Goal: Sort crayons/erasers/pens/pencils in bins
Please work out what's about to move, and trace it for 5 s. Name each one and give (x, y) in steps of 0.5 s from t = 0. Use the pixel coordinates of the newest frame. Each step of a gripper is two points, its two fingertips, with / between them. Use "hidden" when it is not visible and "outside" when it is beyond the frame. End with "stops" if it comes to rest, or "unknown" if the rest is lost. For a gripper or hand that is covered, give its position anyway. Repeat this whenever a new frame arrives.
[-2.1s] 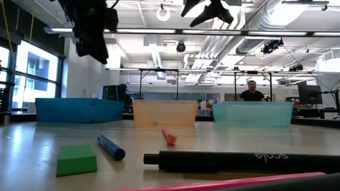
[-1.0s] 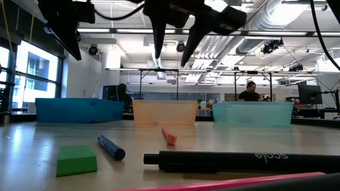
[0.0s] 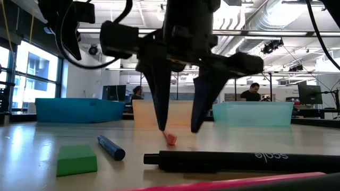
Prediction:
pink pencil with orange eraser cap: (168, 136) (168, 135) (167, 135) (166, 134) (175, 103) (198, 71) (226, 62) (254, 53) (307, 54) (335, 66) hidden
robot's left gripper: (80, 60)/(79, 57) (80, 60)/(79, 57) (80, 60)/(79, 57) (80, 60)/(79, 57) (80, 60)/(79, 57) (80, 60)/(79, 57) (80, 59)/(80, 57) (80, 59)/(80, 57) (80, 59)/(82, 56) (90, 56)/(91, 53) (93, 55)/(95, 52)
robot's right gripper: (165, 128)/(194, 131) (175, 140)/(198, 141) (176, 139)/(183, 140) (182, 139)/(183, 139) (187, 106)/(188, 106) (211, 61)/(211, 61) (236, 45)/(236, 45) (280, 56)/(280, 56) outside outside outside

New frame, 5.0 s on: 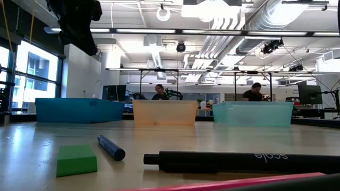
robot's left gripper: (93, 55)/(95, 52) (92, 55)/(95, 52) (92, 55)/(94, 52) (93, 55)/(94, 52) (93, 55)/(94, 52) (93, 55)/(94, 52) (92, 55)/(94, 51) (97, 53)/(98, 46) (120, 26)/(117, 13) (128, 17)/(121, 4) (139, 30)/(129, 17)
robot's right gripper: outside outside outside outside outside outside outside outside outside (289, 31)/(303, 37) (301, 30)/(316, 33)

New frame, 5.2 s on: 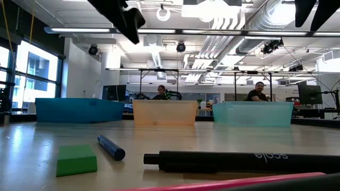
blue crayon: (111, 147) (111, 147) (111, 147) (111, 147) (111, 147) (111, 147) (111, 147) (119, 146) (127, 144) (131, 140) (140, 121)
robot's left gripper: (137, 43)/(124, 31) (129, 79)/(109, 70) (122, 107)/(93, 103) (144, 79)/(116, 72) (130, 116)/(94, 117) (137, 122)/(98, 126) (123, 145)/(89, 151) (115, 148)/(102, 150) (113, 148)/(111, 148) (116, 145)/(115, 145) (125, 128)/(124, 128)
robot's right gripper: (300, 29)/(314, 32) (290, 35)/(301, 37) (285, 37)/(296, 39) (284, 37)/(295, 39) (284, 37)/(295, 39) stops

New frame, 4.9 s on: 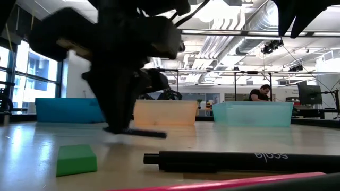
blue crayon: (135, 133) (155, 87) (146, 58) (112, 75) (98, 87) hidden hidden hidden hidden hidden hidden
robot's left gripper: (122, 134)/(121, 134) (142, 95)/(142, 95) (137, 59)/(136, 58) (107, 76)/(107, 76) (90, 91)/(90, 91) (85, 103)/(86, 103) (85, 109)/(86, 109) (89, 100)/(94, 99) (103, 69)/(106, 66) (97, 38)/(98, 32) (88, 48)/(89, 41)
robot's right gripper: (282, 37)/(293, 39) (282, 37)/(292, 39) (281, 36)/(292, 39) (271, 34)/(282, 37) (258, 33)/(269, 37) (257, 35)/(267, 38) (238, 36)/(248, 41) (202, 11)/(210, 22) outside outside outside

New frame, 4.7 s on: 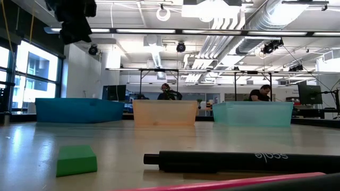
black pen with white logo: (250, 162) (250, 162) (250, 162) (250, 162) (250, 162) (250, 162) (250, 162) (261, 159) (279, 155) (277, 155) (266, 153)
robot's right gripper: outside outside outside/(197, 1) outside/(190, 15) (187, 64)/(188, 85) (191, 112)/(191, 120) (195, 171)/(196, 161) (213, 178)/(212, 171) (242, 173)/(242, 168) (232, 169)/(232, 168) (215, 153)/(215, 152)

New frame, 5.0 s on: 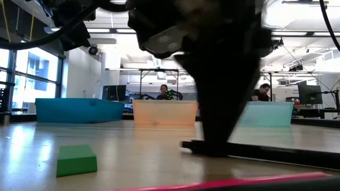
black pen with white logo: (266, 153) (230, 119) (193, 84) (175, 76) (168, 85) (165, 96) (166, 110) hidden hidden hidden hidden
robot's left gripper: (89, 45)/(89, 38) (88, 45)/(88, 38) (88, 45)/(87, 38) (89, 45)/(88, 38) (89, 45)/(88, 38) (92, 49)/(91, 44) (91, 49)/(91, 44) (91, 50)/(91, 44) (92, 50)/(89, 41) (93, 39)/(87, 28) (99, 16)/(88, 1)
robot's right gripper: (215, 153)/(215, 152) (180, 114)/(181, 114) (158, 76)/(159, 76) (167, 57)/(167, 57) (158, 64)/(158, 64) (156, 93)/(156, 93) (159, 103)/(160, 104) (158, 92)/(165, 95) (162, 58)/(167, 60) (171, 52)/(177, 53) (188, 47)/(196, 48)

